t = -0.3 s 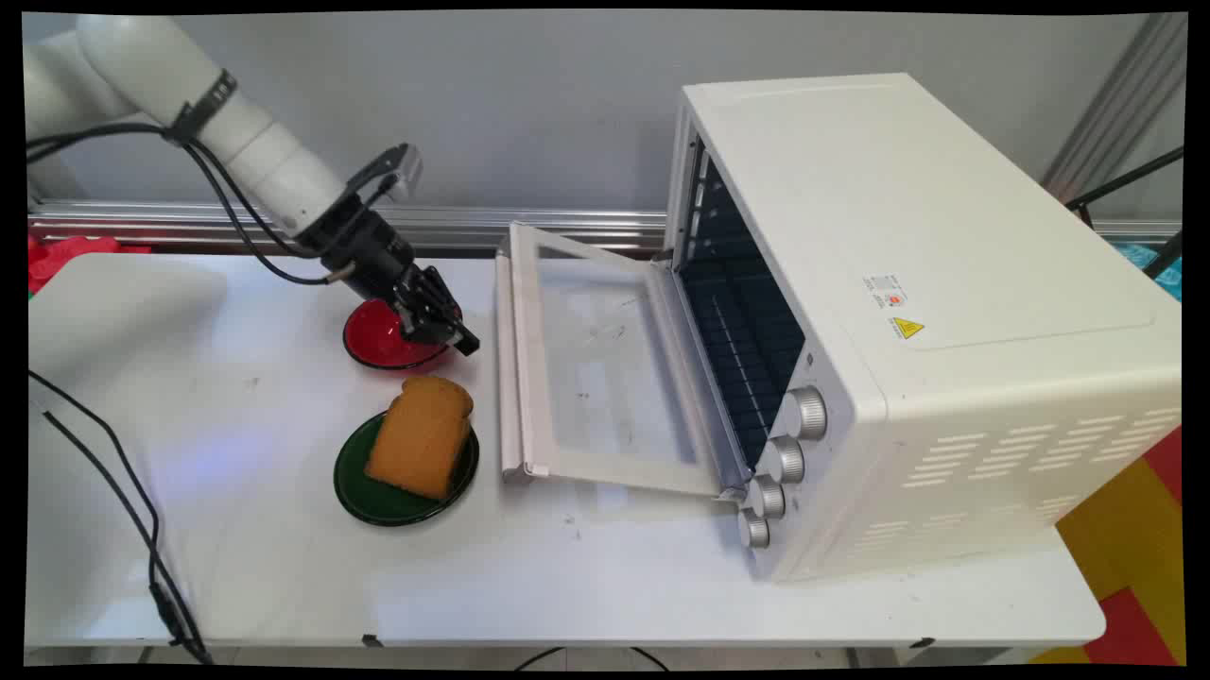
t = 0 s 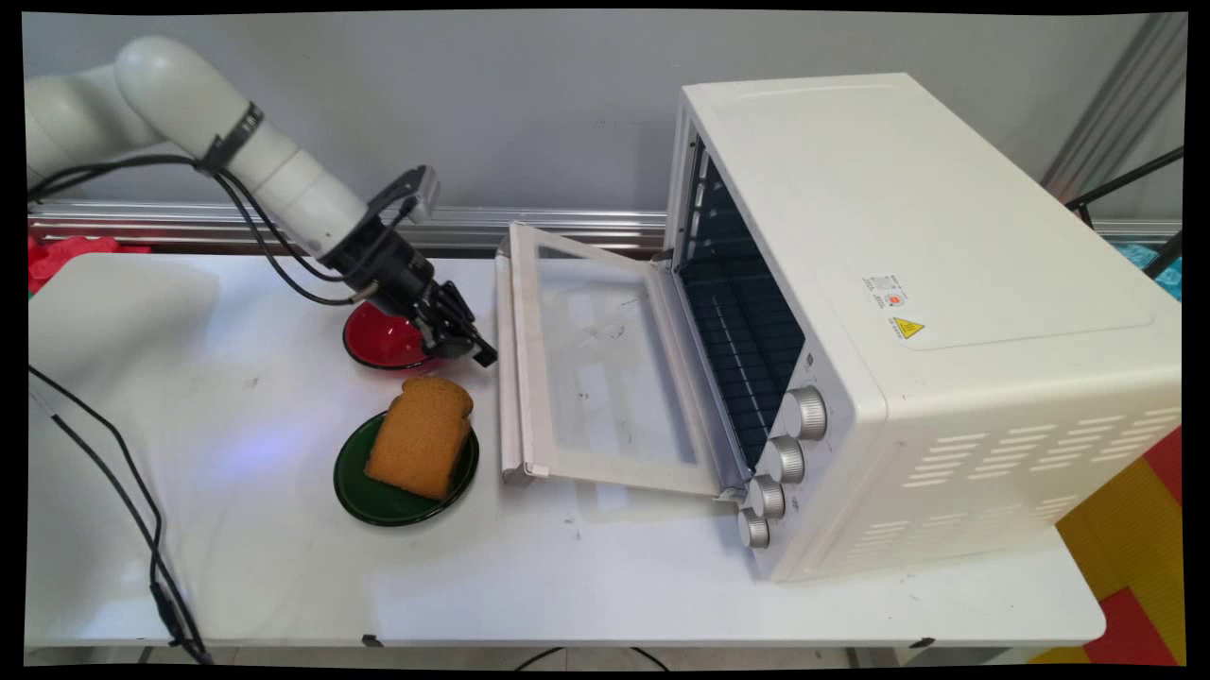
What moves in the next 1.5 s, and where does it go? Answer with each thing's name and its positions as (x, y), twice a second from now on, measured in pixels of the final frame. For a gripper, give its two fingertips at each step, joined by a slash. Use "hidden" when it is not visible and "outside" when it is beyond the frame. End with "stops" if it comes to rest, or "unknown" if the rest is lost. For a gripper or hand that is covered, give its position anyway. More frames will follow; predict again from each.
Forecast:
white oven door with glass window: (603, 365) (606, 359) (620, 336) (695, 309)
robot gripper: (488, 363)/(493, 355) (516, 366)/(520, 358) (548, 327)/(550, 319) (589, 264)/(593, 257)

